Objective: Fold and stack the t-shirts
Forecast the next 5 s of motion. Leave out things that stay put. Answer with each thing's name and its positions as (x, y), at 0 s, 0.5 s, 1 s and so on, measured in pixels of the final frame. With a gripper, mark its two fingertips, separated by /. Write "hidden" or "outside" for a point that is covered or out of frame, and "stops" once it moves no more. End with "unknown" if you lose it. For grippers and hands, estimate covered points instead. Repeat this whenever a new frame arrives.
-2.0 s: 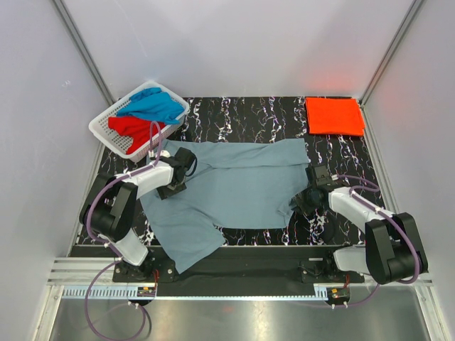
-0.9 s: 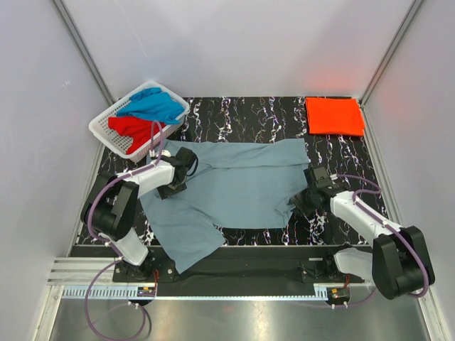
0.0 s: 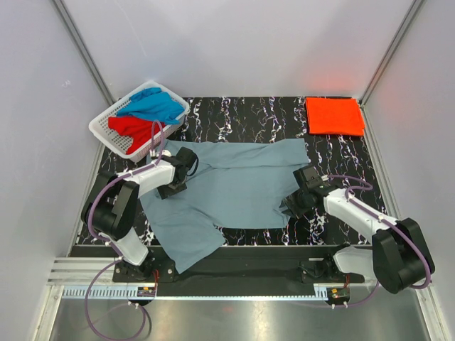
grey-blue t-shirt: (220, 193) (220, 193) (221, 193) (224, 193) (225, 193) (225, 193) (247, 196) (253, 195) (253, 195) (257, 195) (262, 194)
robot's left gripper: (164, 196)/(174, 192) (164, 196)/(174, 192) (164, 196)/(174, 192) (164, 196)/(174, 191) (164, 196)/(174, 191) (171, 185)/(183, 180) (177, 170)/(193, 164) (188, 162)/(202, 157) (182, 163)/(196, 158) (183, 165)/(197, 160) (185, 157)/(199, 152)
robot's right gripper: (281, 207)/(283, 211) (282, 208)/(282, 208) (302, 208)/(302, 208) (322, 212)/(322, 212) (325, 216)/(326, 218) (304, 201)/(304, 201) (330, 206)/(330, 206) (336, 194)/(337, 197) (337, 185)/(340, 189) (335, 177)/(337, 182) (345, 178)/(346, 182)

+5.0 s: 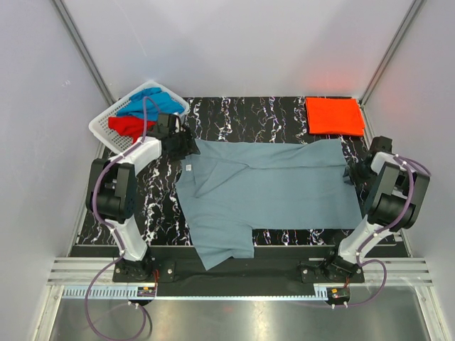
robot's left gripper: (185, 157)/(199, 152) (192, 153)/(204, 148) (192, 152)/(205, 149) (197, 152)/(197, 152) (195, 153)/(195, 153) (188, 150)/(200, 146) (216, 163)/(226, 165) (217, 168)/(225, 170) (223, 171)/(232, 174) (226, 171)/(227, 171) (235, 170)/(235, 170)
robot's right gripper: (345, 178)/(347, 182) (344, 167)/(346, 173) (339, 162)/(341, 168) (342, 167)/(342, 167) (345, 169)/(345, 169) (345, 158)/(348, 163) (335, 147)/(341, 157) (330, 144)/(335, 154) (328, 146)/(334, 155) (327, 146)/(333, 156) (302, 156)/(310, 166)

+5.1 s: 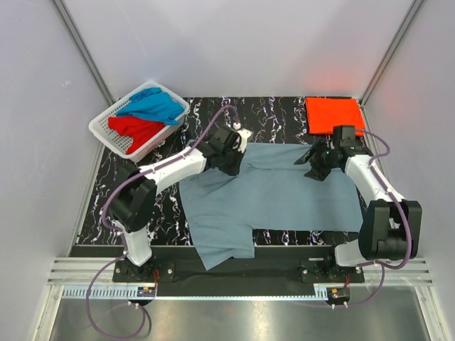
robot's left gripper: (238, 173)/(239, 173) (216, 183)/(226, 184) (199, 196)/(207, 194) (201, 196)/(207, 195) (204, 192)/(204, 192) (206, 186)/(206, 186) (210, 201)/(210, 201) (200, 196)/(208, 195) (201, 159)/(209, 158) (200, 151)/(208, 149) (203, 147)/(214, 146)
robot's right gripper: (296, 163)/(304, 174) (257, 176)/(267, 183) (249, 183)/(253, 185) (249, 188)/(254, 189) (250, 186)/(250, 186) (251, 182)/(251, 182) (257, 185)/(257, 185) (259, 184)/(265, 185) (315, 161)/(318, 163) (345, 169)/(347, 172) (349, 162)/(354, 168)

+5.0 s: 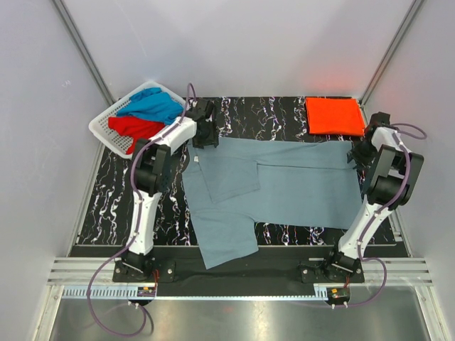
grey-blue t-shirt: (265, 191) (265, 191) (265, 191) (265, 191) (265, 191) (266, 190) (269, 185) (269, 185) (269, 184) stops
robot's left gripper: (203, 147)/(215, 146) (198, 189)/(211, 190) (209, 255)/(220, 262) (209, 260)/(219, 268) (209, 263)/(211, 264) (218, 249)/(218, 249) (212, 220)/(212, 220) (212, 219)/(212, 219) (210, 215)/(210, 215) (210, 210)/(210, 210) (210, 193)/(210, 193)
robot's right gripper: (349, 163)/(354, 168) (328, 148)/(337, 156) (324, 151)/(333, 159) (324, 152)/(333, 160) (324, 153)/(333, 161) (357, 169)/(362, 182) (368, 218)/(369, 231) (363, 222)/(363, 233) (366, 223)/(366, 231) (367, 226)/(367, 226) (367, 219)/(367, 219)

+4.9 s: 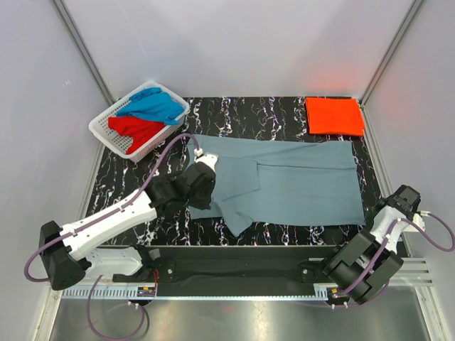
grey-blue t-shirt: (270, 182) (271, 176) (271, 171) (271, 169) (271, 168) stops
robot's left gripper: (209, 200)/(209, 200) (208, 172)/(208, 172) (207, 149)/(207, 149) (203, 141)/(203, 141) (202, 140)/(202, 140) (203, 142)/(203, 142) (203, 142)/(203, 142) (204, 141)/(204, 141) (203, 140)/(203, 140) (203, 135)/(203, 135) (205, 136)/(205, 136)
robot's right gripper: (367, 221)/(367, 221) (369, 202)/(369, 202) (363, 183)/(363, 183) (360, 178)/(360, 178) (360, 176)/(360, 176) (360, 173)/(360, 173) (358, 172)/(358, 172) (357, 170)/(357, 170) (358, 170)/(358, 170) (359, 168)/(359, 168) (353, 158)/(355, 163)

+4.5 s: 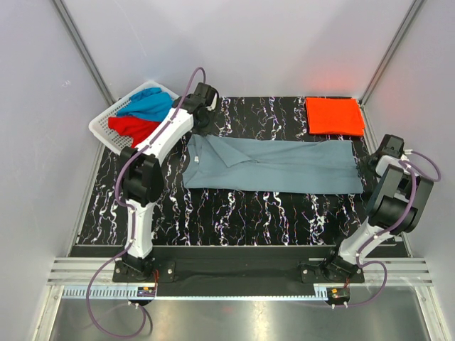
robot's left gripper: (203, 135)/(203, 135) (205, 136)/(205, 136) (215, 128)/(215, 128) (216, 122)/(227, 126) (204, 162)/(215, 163) (191, 183)/(203, 183) (187, 172)/(202, 170) (206, 124)/(214, 117) (212, 134)/(220, 126) (215, 133)/(220, 128) (217, 132)/(219, 129)
robot's right gripper: (359, 168)/(359, 168) (353, 157)/(354, 162) (345, 150)/(348, 155) (313, 141)/(318, 147) (281, 163)/(284, 166) (292, 183)/(296, 185) (296, 178)/(301, 181) (252, 147)/(255, 147) (234, 156)/(238, 155) (227, 164)/(232, 162) (230, 163)/(234, 161)

